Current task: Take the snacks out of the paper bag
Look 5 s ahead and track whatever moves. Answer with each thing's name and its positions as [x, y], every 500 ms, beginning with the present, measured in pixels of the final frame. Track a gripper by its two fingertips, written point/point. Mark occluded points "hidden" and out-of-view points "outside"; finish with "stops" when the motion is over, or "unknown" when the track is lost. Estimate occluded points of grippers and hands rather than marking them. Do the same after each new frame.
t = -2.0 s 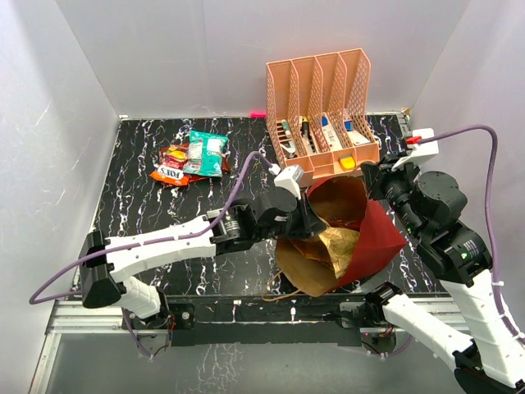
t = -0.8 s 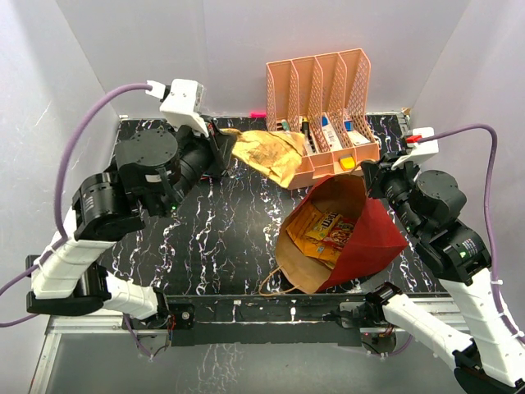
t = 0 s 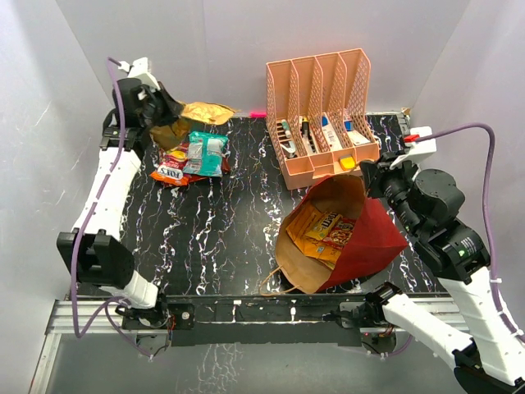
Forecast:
gold snack bag: [190, 121] [185, 129] [194, 145] [198, 156] [194, 152] stops
left gripper: [184, 107]/[180, 112] [174, 116]/[172, 121] [179, 141]/[176, 145] [181, 161]/[179, 164] [182, 165]/[179, 169] [186, 167]/[183, 173] [192, 172]/[180, 190] [223, 192]/[208, 206] [283, 222]/[274, 231] [314, 231]/[312, 245] [328, 226]/[332, 243]

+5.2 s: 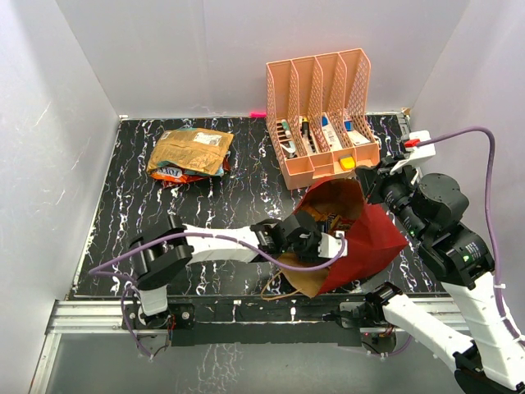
small red snack packet: [341, 235] [342, 234] [340, 237] [328, 231] [297, 213] [247, 171] [219, 136] [196, 138] [192, 149] [193, 157] [191, 159]
left gripper: [332, 222]/[338, 240] [339, 222]/[343, 236] [333, 227]/[334, 235] [311, 229]/[309, 233] [279, 215]/[276, 220] [236, 175]/[233, 180] [209, 132]/[206, 136] [183, 132]/[181, 135] [177, 152]/[175, 155] [178, 164]/[175, 171] [178, 159]/[169, 175]

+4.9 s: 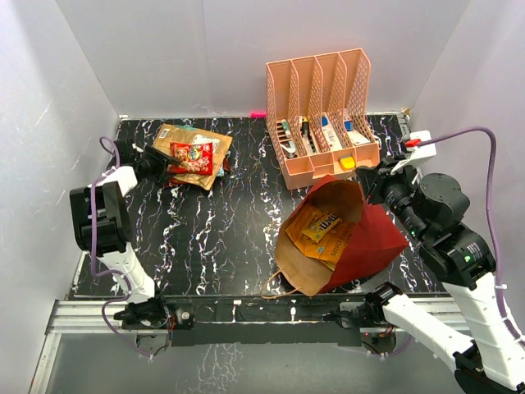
yellow M&M's packet: [322, 226] [322, 226] [322, 226] [322, 226] [322, 226] [321, 225] [322, 224] [324, 222] [328, 219] stops
left gripper: [180, 161]/[171, 176] [172, 149]/[161, 172] [190, 164]/[176, 185] [271, 211]/[259, 222] [310, 259]/[297, 282] [316, 251]/[308, 272] [324, 252]/[316, 272] [323, 246]/[316, 267] [316, 230]/[314, 250] [313, 216]/[311, 228] [313, 212]/[311, 218]

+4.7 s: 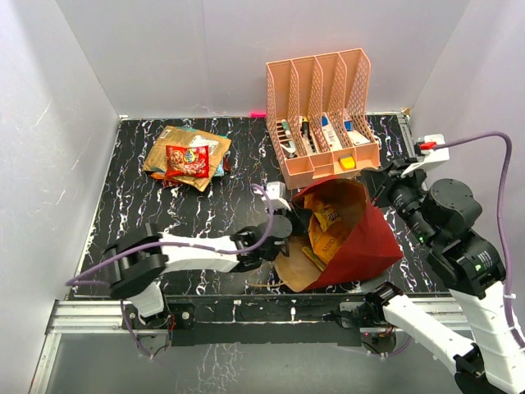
small red snack packet: [187, 161] [187, 161] [187, 161] [187, 161] [190, 167] [199, 187] [205, 206] stops
orange Kettle chips bag: [326, 229] [323, 231] [305, 210] [287, 158] [235, 135] [218, 118] [215, 105] [220, 111] [189, 135] [189, 143] [189, 146]
orange and yellow Fox's candy packet: [322, 255] [312, 263] [323, 240] [326, 244] [328, 244] [330, 245] [328, 253] [328, 253] [328, 253] [328, 253] [333, 246]
yellow M&M's packet: [328, 217] [333, 217] hidden [353, 222] [355, 224] [358, 226] [351, 224] [350, 224] [350, 224] [349, 224] [355, 217]
left gripper: [313, 212]/[310, 218] [313, 213]/[311, 218] [313, 193]/[310, 198] [276, 114]/[273, 119] [232, 103]/[230, 107] [207, 92]/[205, 96] [215, 85]/[212, 88] [211, 87]/[209, 90] [159, 139]/[158, 143] [161, 152]/[159, 157] [165, 152]/[157, 167]
right gripper: [361, 171]/[364, 173] [371, 169]/[374, 172] [369, 169]/[372, 172] [374, 171]/[377, 173] [374, 171]/[377, 174] [374, 172]/[377, 174] [370, 172]/[373, 174] [368, 172]/[371, 174] [365, 172]/[368, 174] [362, 169]/[366, 172] [371, 167]/[375, 170]

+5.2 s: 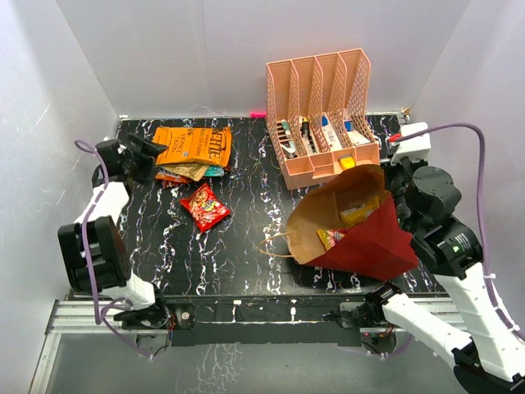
red paper bag: [353, 225] [363, 209] [324, 239] [326, 240] [330, 240] [336, 239] [340, 239] [341, 241] stops
orange and yellow Fox's candy packet: [336, 240] [350, 222] hidden hidden [326, 258] [330, 255] [334, 253] [337, 254] [341, 255] [345, 250] [345, 250]
yellow M&M's packet: [360, 212] hidden hidden hidden [317, 228] [320, 228] stops
left gripper: [167, 148]/[154, 171] [209, 161]/[192, 177] [221, 176]/[202, 191] [254, 228]/[238, 239] [282, 258]/[270, 270] [305, 253]/[294, 275] [321, 251]/[313, 279] [316, 258]/[316, 283] [312, 266]/[318, 286] [326, 254]/[331, 273] [331, 245]/[338, 258]
right gripper: [381, 167]/[384, 169] [360, 177]/[363, 181] [305, 221]/[307, 225] [324, 211]/[327, 214] [339, 203]/[343, 206] [347, 200]/[350, 203] [353, 198]/[356, 201] [353, 200]/[356, 203] [353, 201]/[355, 204] [351, 196]/[353, 200] [348, 194]/[351, 197]

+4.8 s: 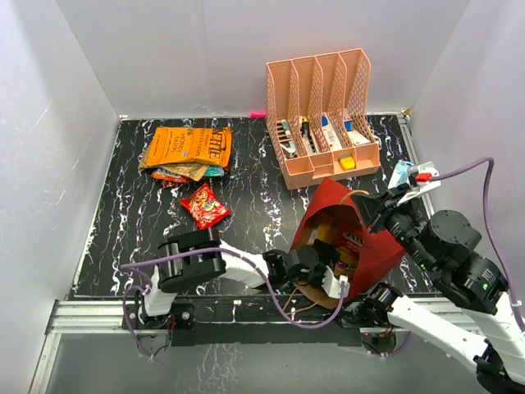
red paper bag: [346, 243] [342, 238] [333, 242] [332, 244] stops
orange and yellow Fox's candy packet: [346, 250] [343, 248] [318, 252] [301, 248] [280, 204] [242, 151] [201, 126] [188, 128] [185, 136] [182, 136] [180, 137]
left gripper: [331, 245]/[340, 260] [330, 245]/[333, 254] [308, 240]/[308, 246] [283, 231]/[281, 236] [256, 189]/[254, 194] [226, 144]/[224, 151] [194, 123]/[194, 130] [181, 127]/[181, 134] [181, 139]/[183, 149] [200, 143]/[196, 160] [212, 146]/[205, 168]
right gripper: [351, 195]/[354, 199] [342, 191]/[345, 194] [348, 184]/[351, 186] [359, 188]/[362, 190] [359, 191]/[362, 193] [358, 193]/[361, 196] [359, 193]/[362, 195] [359, 191]/[363, 194] [358, 193]/[362, 196] [351, 199]/[355, 202] [347, 203]/[350, 206]

